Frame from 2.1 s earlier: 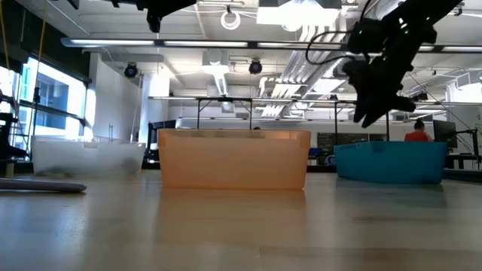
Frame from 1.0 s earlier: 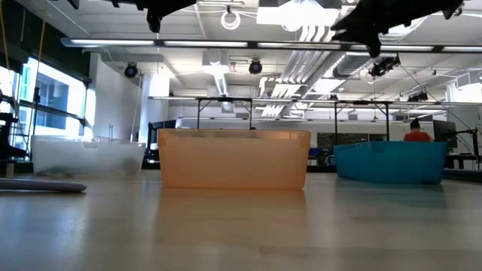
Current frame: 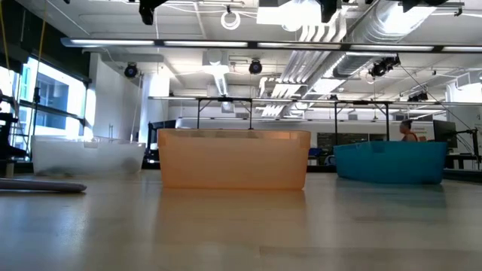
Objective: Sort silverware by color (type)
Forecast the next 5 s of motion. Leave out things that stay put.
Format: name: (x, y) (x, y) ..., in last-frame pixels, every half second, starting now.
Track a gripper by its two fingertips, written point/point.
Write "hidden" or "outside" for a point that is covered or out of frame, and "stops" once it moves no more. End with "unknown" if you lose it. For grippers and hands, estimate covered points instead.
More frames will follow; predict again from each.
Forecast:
robot's right gripper: outside outside outside outside outside/(325, 9) outside outside outside outside outside outside

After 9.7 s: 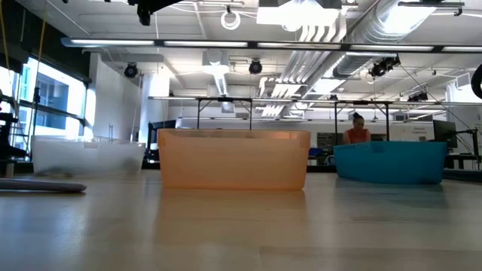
brown spoon: hidden hidden hidden hidden hidden hidden hidden (339, 37) (277, 24) (239, 14) (235, 15)
robot's right gripper: outside outside outside outside outside outside (452, 73)/(452, 73) (314, 53)/(314, 53) (285, 16)/(285, 16) outside outside

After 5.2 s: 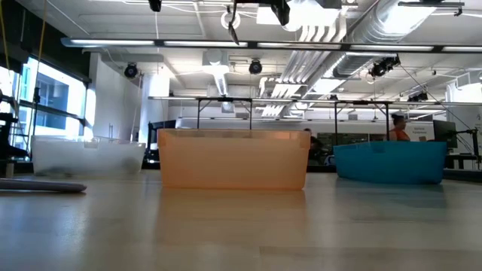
brown spoon: (233, 16) (233, 16) (244, 27) (300, 52) (349, 69) (384, 82) (378, 106) (372, 130) hidden hidden hidden
robot's right gripper: (236, 0)/(236, 0) (237, 2)/(237, 2) (244, 17)/(244, 17) (298, 62)/(298, 62) (338, 56)/(338, 56) (384, 77)/(384, 77) (373, 88)/(373, 88) (370, 128)/(370, 128) (375, 151)/(375, 151) (371, 164)/(371, 164) (368, 167)/(369, 167)

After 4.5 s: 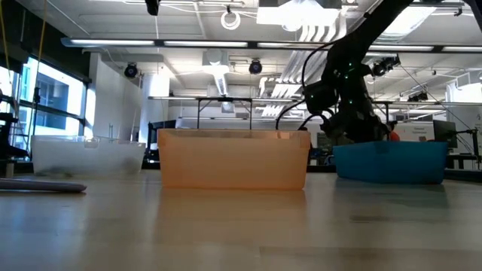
robot's right gripper: (371, 164)/(371, 164) (368, 167)/(369, 167) (367, 168)/(370, 168) (366, 167)/(372, 168) (364, 150)/(370, 151) (359, 88)/(366, 93) (326, 33)/(330, 42) outside outside outside outside

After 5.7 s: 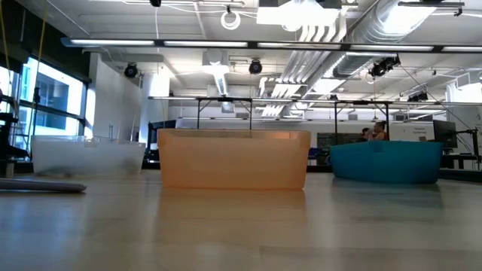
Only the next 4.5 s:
robot's left gripper: outside outside (112, 21)/(103, 6) (44, 72)/(27, 63) (2, 131)/outside outside outside outside (0, 158)/outside outside

